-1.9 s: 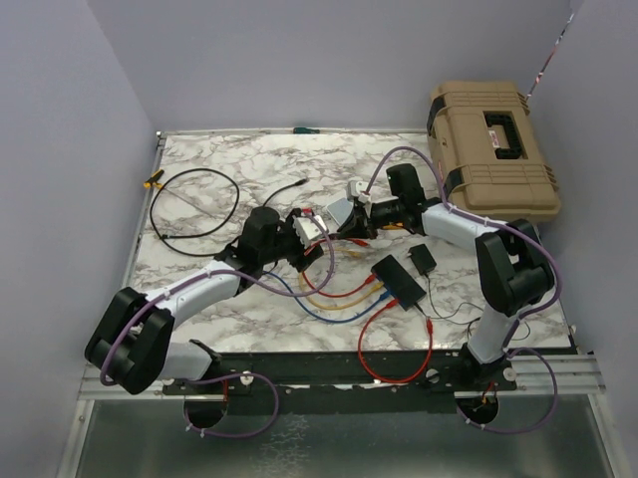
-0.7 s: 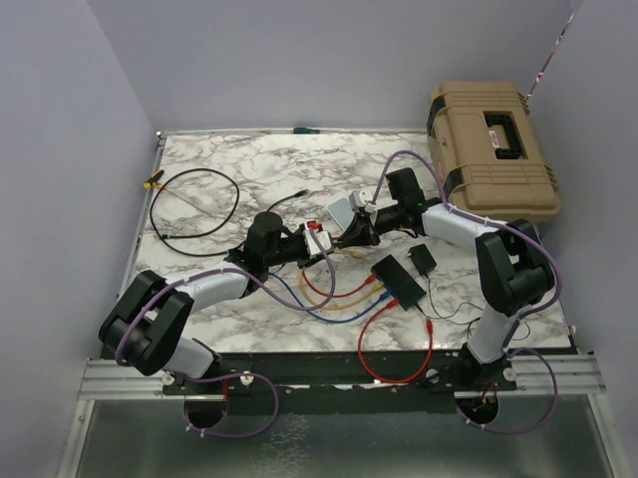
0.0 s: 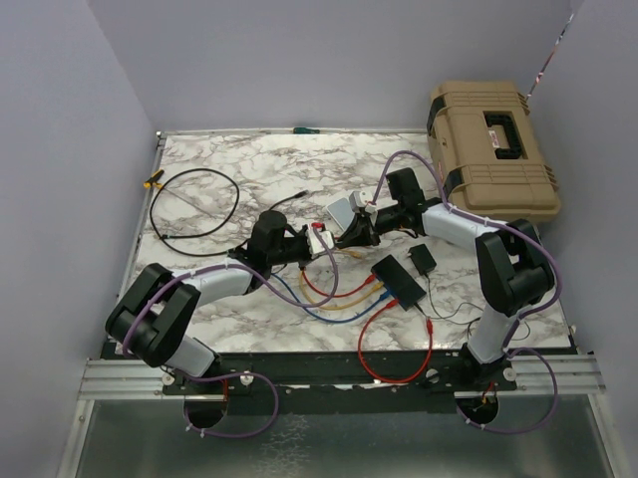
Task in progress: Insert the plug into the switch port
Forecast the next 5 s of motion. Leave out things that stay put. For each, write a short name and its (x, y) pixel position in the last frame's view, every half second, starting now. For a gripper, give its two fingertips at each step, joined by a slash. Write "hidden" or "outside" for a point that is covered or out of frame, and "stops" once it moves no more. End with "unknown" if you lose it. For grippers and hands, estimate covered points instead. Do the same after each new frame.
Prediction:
small light grey network switch: (341, 212) (342, 212) (345, 214) (346, 217) (347, 218) (346, 218) (346, 219) (348, 221) (350, 222) (353, 222) (355, 218)
short black ethernet cable: (284, 219) (283, 217) (272, 215) (268, 215) (266, 216) (266, 216) (267, 217) (269, 220) stops
robot's left gripper: (334, 247)/(334, 248) (329, 234)/(330, 235) (321, 225)/(322, 226) (318, 227)/(319, 228) (318, 224)/(319, 225) (321, 225)/(322, 226) (322, 225)/(323, 226) (323, 228)/(325, 229) (325, 228)/(326, 228) (329, 228)/(330, 229) (331, 229)/(332, 230)
robot's right gripper: (338, 244)/(337, 243) (338, 235)/(338, 226) (343, 203)/(349, 195) (340, 192)/(348, 189) (338, 204)/(345, 202) (337, 205)/(343, 203) (337, 206)/(342, 203) (336, 209)/(341, 207) (339, 211)/(342, 208) stops

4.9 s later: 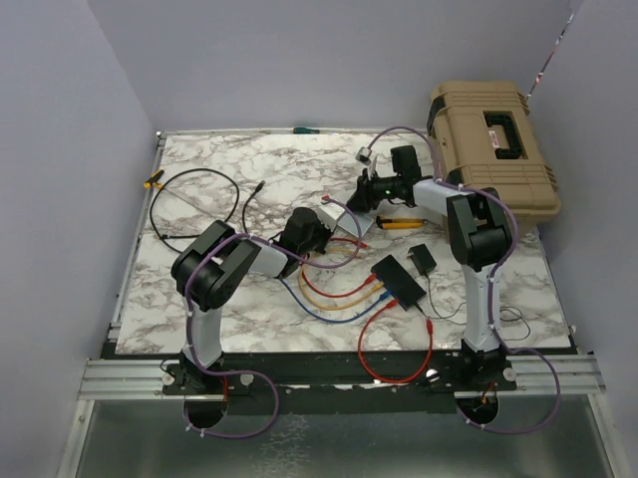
small light grey network switch: (356, 221) (354, 210) (346, 204) stops
long black ethernet cable: (194, 214) (194, 214) (194, 214) (194, 214) (194, 214) (194, 214) (194, 214) (196, 212) (210, 204) (215, 198) (214, 197)
robot's left gripper: (332, 230)/(333, 230) (331, 215)/(332, 216) (317, 209)/(329, 216) (276, 185)/(309, 189) (218, 190)/(256, 184) (183, 231)/(212, 217) (201, 252)/(224, 241) (215, 254)/(230, 247) (228, 249)/(229, 249) (237, 240)/(237, 240) (227, 242)/(245, 227)
robot's right gripper: (342, 210)/(344, 207) (355, 195)/(361, 192) (375, 199)/(386, 197) (408, 202)/(430, 195) (412, 210)/(439, 203) (409, 213)/(435, 208) (408, 213)/(434, 209) (409, 212)/(435, 209) (403, 216)/(429, 212) (372, 225)/(391, 214) (365, 226)/(383, 213)

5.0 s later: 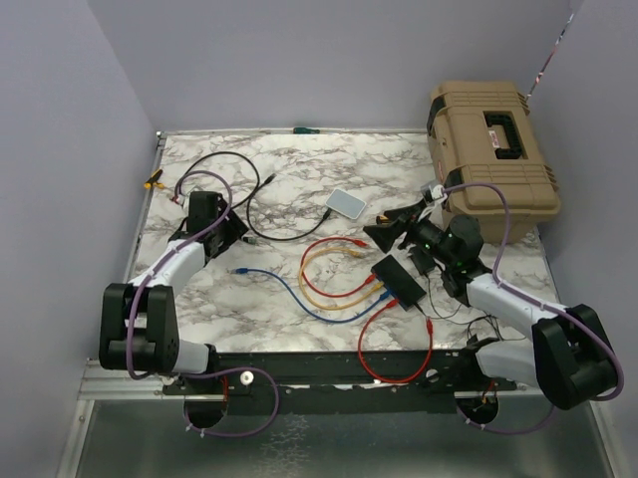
robot's left gripper: (227, 242)/(245, 227) (232, 238)/(246, 225) (235, 239)/(244, 232) (238, 243)/(240, 242) (241, 246)/(241, 246) (252, 234)/(252, 234) (258, 223)/(258, 223) (259, 224)/(259, 224) (258, 223)/(258, 223) (255, 228)/(255, 228) (257, 227)/(256, 222)
robot's right gripper: (365, 226)/(383, 212) (367, 228)/(386, 215) (367, 228)/(386, 215) (366, 229)/(386, 216) (353, 245)/(370, 229) (325, 237)/(340, 220) (290, 238)/(304, 229) (274, 238)/(286, 230) (272, 236)/(281, 229) (273, 237)/(275, 235) (280, 233)/(281, 232)

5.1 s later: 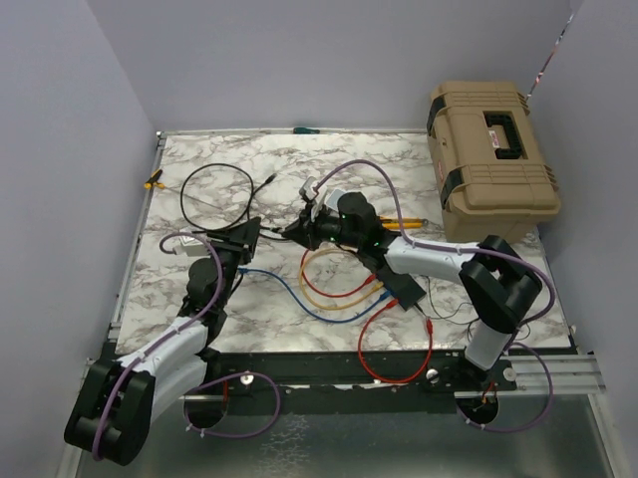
long black ethernet cable: (222, 203) (251, 203) (260, 216) (249, 233) (247, 239) (246, 243) (245, 246) (243, 249) (240, 251) (238, 258) (236, 261)
blue ethernet cable: (312, 298) (312, 298) (312, 298) (310, 301) (308, 304) (307, 305) (307, 307) (307, 308) (306, 309) stops
robot's left gripper: (258, 223)/(258, 217) (267, 200)/(281, 196) (293, 209)/(310, 222) (316, 221)/(327, 245) (323, 229)/(331, 250) (331, 237)/(334, 249) (332, 238)/(335, 247) (336, 241)/(337, 242) (333, 234)/(333, 235) (327, 228)/(327, 228) (326, 225)/(327, 225)
robot's right gripper: (284, 231)/(285, 230) (323, 216)/(323, 215) (345, 226)/(345, 225) (343, 229)/(343, 227) (343, 236)/(343, 235) (344, 238)/(343, 236) (344, 238)/(343, 237) (343, 239)/(343, 238) (343, 232)/(342, 222) (351, 201)/(361, 187) (349, 181)/(361, 177)

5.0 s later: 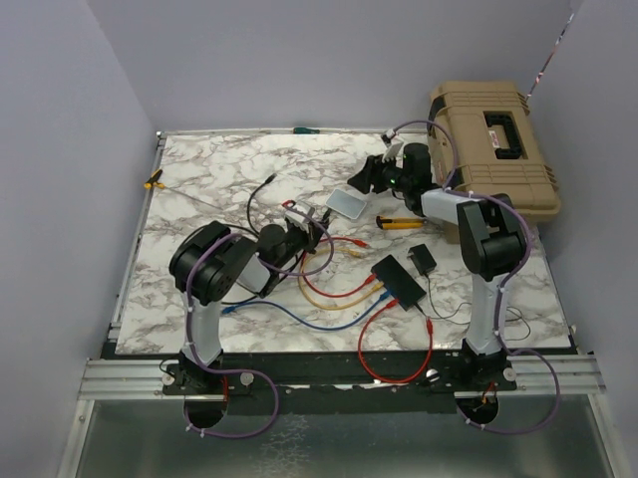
small light grey network switch: (345, 204) (346, 204) (341, 209) (340, 210) (339, 211) (335, 214) (331, 217) stops
short black ethernet cable: (278, 216) (278, 216) (275, 218) (274, 219) (274, 219) (270, 224) (267, 227) stops
long black ethernet cable: (236, 261) (236, 263) (235, 265) (235, 266) (235, 267) (232, 273) (230, 279) (229, 282) stops
robot's left gripper: (326, 224)/(327, 224) (327, 229)/(327, 229) (326, 229)/(327, 229) (327, 227)/(327, 227) (328, 229)/(328, 229) (327, 233)/(327, 233) (321, 235)/(322, 235) stops
robot's right gripper: (349, 182)/(360, 178) (343, 194)/(352, 193) (340, 203)/(345, 202) (338, 205)/(342, 204) (336, 206)/(340, 204) (333, 209)/(336, 206) (330, 212)/(333, 209) (329, 214)/(331, 211) stops

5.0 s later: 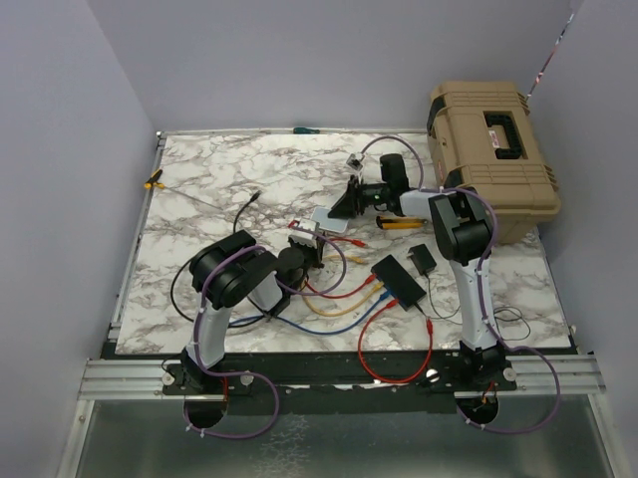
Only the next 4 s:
small light grey network switch: (330, 220) (328, 224) (323, 209) (310, 203) (299, 200) (289, 196) stops
short black ethernet cable: (266, 232) (262, 238) (259, 234) (248, 230) (237, 228) (227, 226) stops
robot's left gripper: (322, 235)/(323, 235) (320, 239)/(321, 239) (316, 226)/(316, 226) (287, 213)/(287, 213) (282, 203)/(283, 203) (268, 202)/(288, 201) (223, 189)/(256, 180) (139, 214)/(178, 204) (131, 241)/(170, 225)
robot's right gripper: (328, 217)/(329, 214) (324, 221)/(326, 217) (324, 211)/(330, 206) (353, 187)/(369, 183) (392, 192)/(415, 190) (433, 206)/(468, 207) (475, 210)/(514, 217) (502, 225)/(543, 236) (505, 229)/(548, 239)

